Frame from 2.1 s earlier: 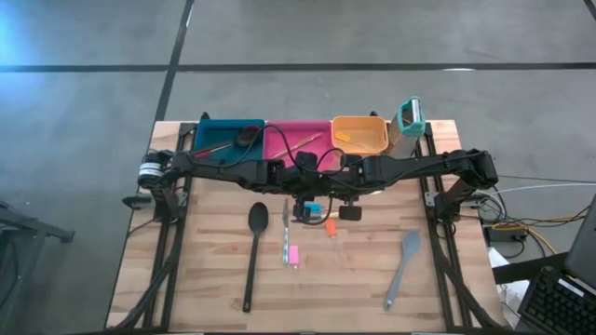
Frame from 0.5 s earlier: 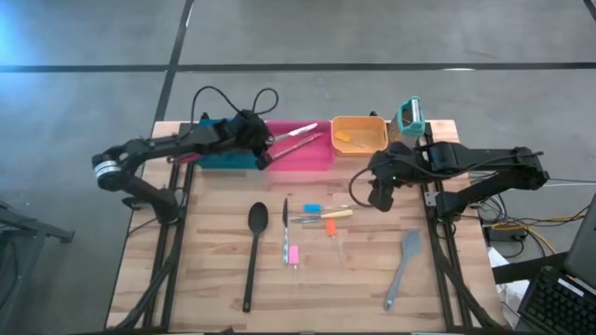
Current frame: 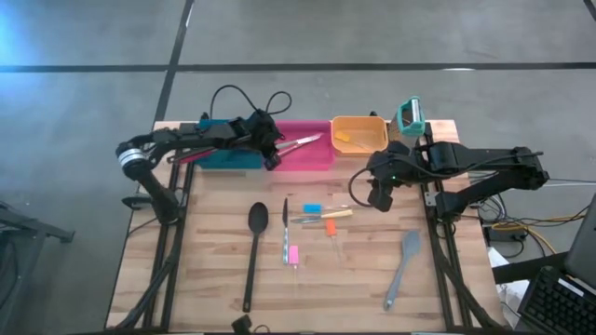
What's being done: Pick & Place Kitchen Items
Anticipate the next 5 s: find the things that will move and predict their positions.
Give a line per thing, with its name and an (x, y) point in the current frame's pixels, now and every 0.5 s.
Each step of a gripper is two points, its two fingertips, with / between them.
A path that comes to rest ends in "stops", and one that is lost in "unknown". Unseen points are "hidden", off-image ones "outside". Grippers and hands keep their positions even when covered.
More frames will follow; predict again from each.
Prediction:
robot's left gripper: (278, 146)/(280, 149) (283, 147)/(285, 151) (279, 146)/(283, 154) (278, 145)/(283, 155) (286, 157)/(290, 168) (270, 161)/(274, 172) (254, 154)/(258, 166) stops
robot's right gripper: (368, 182)/(371, 174) (368, 182)/(371, 174) (369, 182)/(371, 175) (369, 182)/(371, 175) (367, 186)/(369, 180) (347, 190)/(347, 185) (331, 192)/(330, 187) (322, 203)/(320, 193) (320, 207)/(317, 197) (317, 210)/(313, 200) (318, 215)/(314, 205)

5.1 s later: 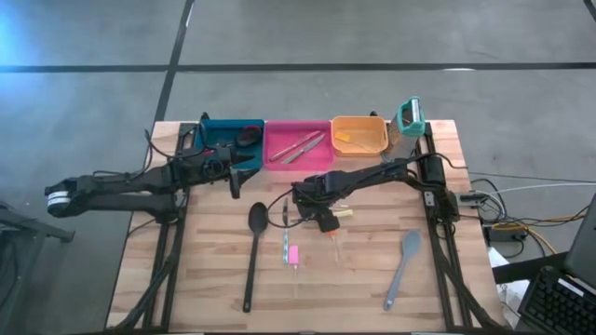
blue spatula with clear handle: (324, 207) (324, 207) hidden hidden hidden hidden hidden hidden hidden (354, 136) hidden
robot's right gripper: (318, 215)/(314, 205) (317, 210)/(316, 207) (319, 198)/(319, 197) (333, 148)/(333, 147) (339, 121)/(339, 120) (345, 126)/(345, 125) (347, 137)/(347, 136) (348, 139)/(348, 139) (346, 138)/(346, 134) (344, 136)/(344, 129) (341, 137)/(342, 133)

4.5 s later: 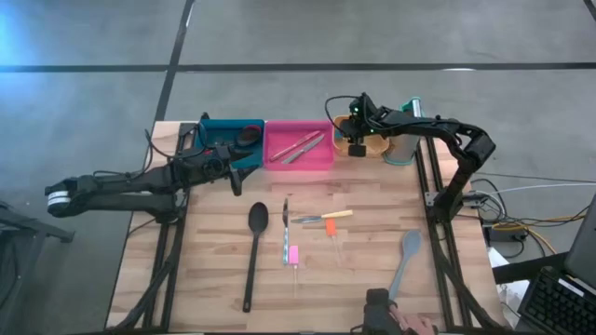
black serving spoon: (253, 249) (253, 249) (253, 249) (253, 249) (253, 249) (251, 248) (250, 246) (251, 223) (233, 167) (212, 128) (214, 137)
robot's left gripper: (253, 152)/(258, 164) (253, 152)/(258, 164) (252, 157)/(258, 167) (249, 179)/(254, 186) (254, 217)/(261, 224) (253, 233)/(261, 239) (255, 237)/(262, 244) (261, 218)/(263, 221) (246, 154)/(248, 157) (222, 123)/(224, 127) (226, 133)/(227, 136)
robot's right gripper: (344, 136)/(344, 129) (341, 137)/(342, 133) (339, 168)/(339, 168) (358, 173)/(358, 173) (366, 170)/(366, 170) (364, 169)/(364, 169) (361, 169)/(361, 168) (359, 170)/(359, 170) (353, 167)/(353, 167) stops

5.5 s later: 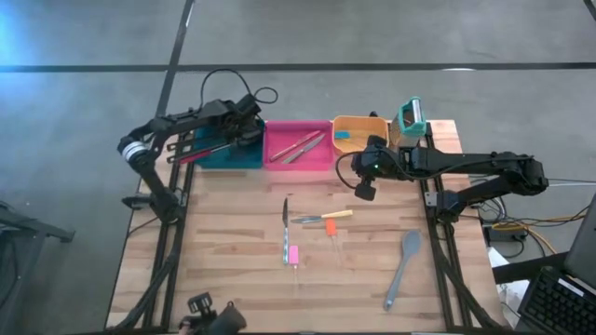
robot's left gripper: (233, 131)/(234, 135) (230, 138)/(231, 141) (226, 131)/(230, 142) (222, 127)/(227, 139) (239, 124)/(249, 135) (265, 160)/(271, 173) stops
robot's right gripper: (352, 167)/(352, 167) (352, 167)/(352, 167) (354, 169)/(354, 169) (353, 169)/(353, 169) (344, 181)/(344, 181) (344, 201)/(344, 201) (340, 203)/(340, 200) (339, 219)/(339, 213) (340, 214)/(340, 205) (342, 216)/(342, 212) (348, 213)/(348, 211)

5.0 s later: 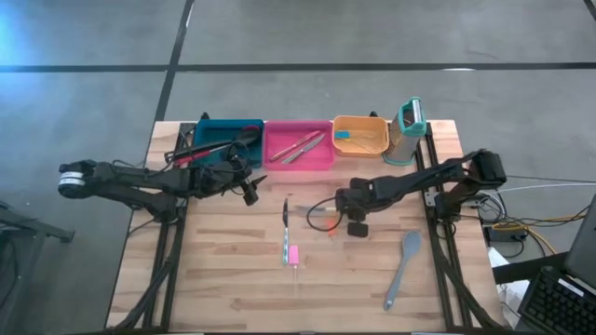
knife with cream handle: (325, 209) (319, 183) (317, 182) (315, 181) (316, 182) (316, 182) (314, 179) (304, 148) (296, 125) (297, 133) (296, 135)
robot's left gripper: (260, 161)/(267, 175) (261, 161)/(267, 174) (270, 157)/(275, 171) (290, 163)/(292, 180) (317, 168)/(316, 186) (323, 174)/(321, 190) (322, 180)/(322, 183) (314, 163)/(314, 167) (292, 122)/(293, 124) (292, 136)/(293, 138) (289, 142)/(290, 144)
robot's right gripper: (348, 213)/(348, 211) (343, 194)/(343, 191) (333, 184)/(333, 180) (323, 185)/(323, 182) (323, 188)/(323, 184) (323, 188)/(323, 184) (323, 187)/(323, 184) (325, 187)/(328, 174) (331, 177)/(336, 164) stops

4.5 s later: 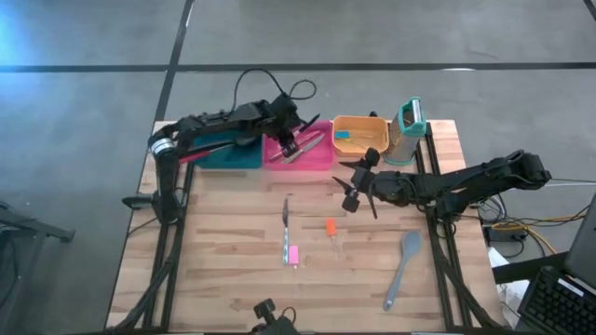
knife with cream handle: (297, 133) (296, 135) (295, 136) (296, 136) (296, 144) (297, 148) stops
robot's left gripper: (292, 136)/(293, 138) (289, 142)/(290, 144) (288, 143)/(289, 145) (288, 140)/(289, 142) (289, 146)/(290, 148) (288, 149)/(289, 153) (289, 136)/(292, 145) (297, 127)/(301, 138) (290, 134)/(295, 145) (277, 150)/(281, 161) (276, 181)/(277, 193)
robot's right gripper: (333, 176)/(339, 164) (333, 175)/(339, 163) (333, 175)/(339, 163) (332, 174)/(339, 161) (333, 174)/(339, 162) (333, 174)/(339, 162) (333, 175)/(339, 162) (332, 175)/(339, 163) (324, 178)/(329, 166) (323, 172)/(327, 159) (323, 183)/(325, 168)

